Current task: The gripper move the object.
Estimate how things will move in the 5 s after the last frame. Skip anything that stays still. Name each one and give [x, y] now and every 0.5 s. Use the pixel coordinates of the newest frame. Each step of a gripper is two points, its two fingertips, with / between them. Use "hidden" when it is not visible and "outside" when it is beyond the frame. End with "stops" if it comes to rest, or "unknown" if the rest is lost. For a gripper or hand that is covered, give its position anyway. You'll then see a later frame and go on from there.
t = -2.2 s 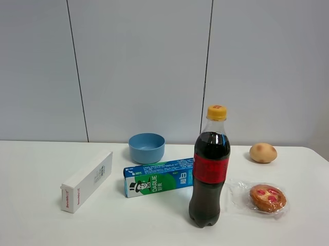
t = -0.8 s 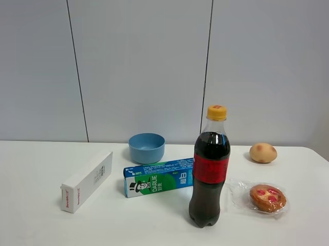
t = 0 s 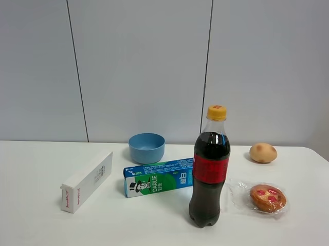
black robot gripper: outside outside outside outside outside [91, 138]/[53, 134] [94, 159]/[57, 153] [98, 177]/[61, 170] [103, 186]/[66, 179] [101, 187]/[71, 182] [92, 183]/[77, 181]

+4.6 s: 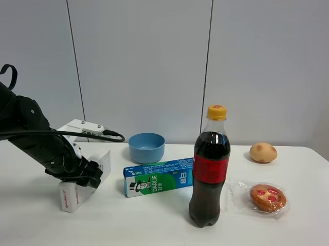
white cardboard box: [85, 180] [81, 177] [60, 126] [38, 82] [20, 69] [31, 35] [92, 6] [178, 12] [191, 56] [183, 88] [167, 110]
black robot gripper: [98, 185]/[75, 181] [90, 181]/[77, 179] [70, 132]/[56, 132] [51, 89]/[36, 91] [34, 77]/[19, 80] [37, 44]/[23, 47] [96, 12]/[84, 15] [187, 19]/[177, 20] [198, 63]/[189, 62] [187, 95]/[180, 92] [170, 116]/[164, 113]

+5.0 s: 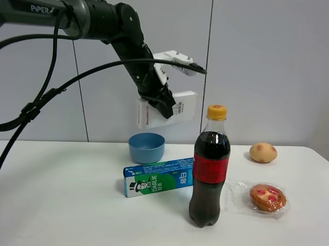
white cardboard box: [167, 110] [162, 137] [160, 146] [160, 151] [161, 155] stops
black robot gripper: [170, 116]/[164, 113] [164, 143]/[160, 139] [162, 152]/[158, 148] [162, 157]/[159, 153] [165, 159]/[159, 153] [168, 151]/[158, 142] [175, 103]/[160, 93] [134, 51]/[109, 41] outside outside outside

